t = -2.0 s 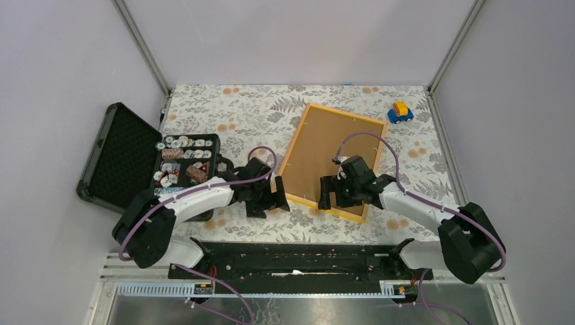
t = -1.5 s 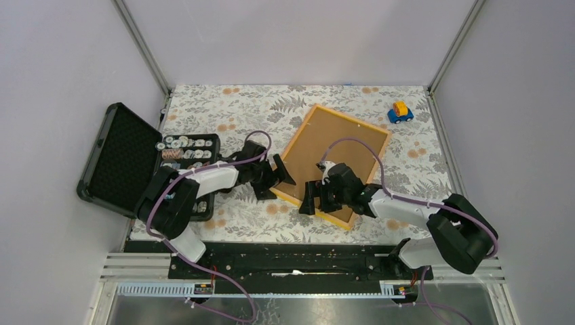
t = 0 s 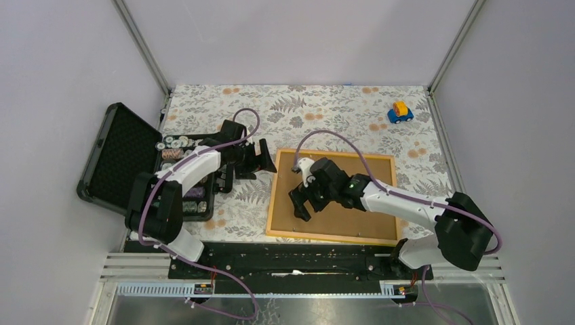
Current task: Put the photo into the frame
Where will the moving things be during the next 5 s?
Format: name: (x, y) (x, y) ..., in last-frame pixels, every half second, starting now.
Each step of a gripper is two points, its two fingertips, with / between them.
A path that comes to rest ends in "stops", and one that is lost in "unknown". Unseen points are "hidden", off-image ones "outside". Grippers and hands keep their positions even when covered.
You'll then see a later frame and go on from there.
yellow picture frame: (334, 196) (334, 196) (334, 195) (334, 195) (333, 193) (333, 189) (334, 186) (334, 184) (334, 183) (331, 181) (320, 173)
robot's left gripper: (256, 177)/(276, 170) (250, 171)/(270, 167) (250, 167)/(269, 162) (249, 166)/(267, 160) (248, 166)/(266, 160) (247, 166)/(265, 160) (246, 163)/(262, 153) (257, 195)/(267, 178) (275, 189)/(280, 177) (275, 183)/(278, 176) (277, 174)/(279, 170)
robot's right gripper: (295, 215)/(311, 199) (308, 238)/(312, 212) (317, 241)/(316, 226) (310, 239)/(310, 231) (306, 236)/(305, 232) (307, 231)/(307, 228) (297, 209)/(299, 206) (292, 197)/(294, 194) (289, 190)/(291, 188) (287, 190)/(290, 188) (280, 188)/(291, 179)

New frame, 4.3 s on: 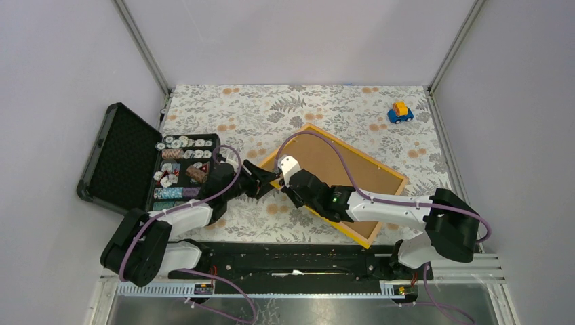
yellow picture frame: (334, 183) (324, 176) (313, 169) (302, 162) (286, 159) (283, 157) (279, 154) (275, 151) (275, 151) (277, 152) (274, 145)
robot's left gripper: (275, 184)/(279, 175) (276, 179)/(278, 174) (267, 165)/(270, 160) (245, 146)/(247, 141) (231, 137)/(232, 132) (228, 136)/(229, 130) (221, 130)/(223, 125) (221, 130)/(223, 125) (221, 131)/(223, 126) (220, 132)/(225, 121) (176, 94)/(195, 75)
robot's right gripper: (288, 190)/(290, 187) (287, 187)/(289, 184) (284, 198)/(302, 177) (309, 218)/(317, 187) (311, 227)/(313, 197) (303, 213)/(310, 187) (272, 182)/(292, 163) (250, 178)/(273, 161) (259, 170)/(270, 158) (266, 164)/(269, 159) (271, 153)/(274, 148)

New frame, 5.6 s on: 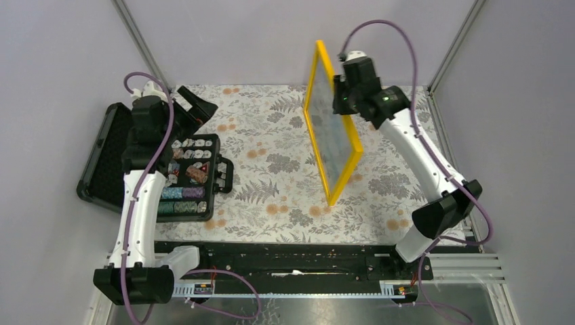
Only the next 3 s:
yellow picture frame: (332, 125) (331, 136) (308, 145) (289, 139) (285, 135) stops
robot's left gripper: (197, 122)/(215, 105) (211, 126)/(230, 114) (213, 132)/(232, 121) (212, 133)/(232, 122) (212, 132)/(232, 121) (216, 133)/(236, 123) (248, 132)/(268, 130)
robot's right gripper: (333, 106)/(340, 105) (354, 121)/(359, 123) (340, 145)/(343, 148) (320, 138)/(323, 141) (316, 131)/(319, 134) (325, 141)/(346, 145) (355, 145)/(382, 142)

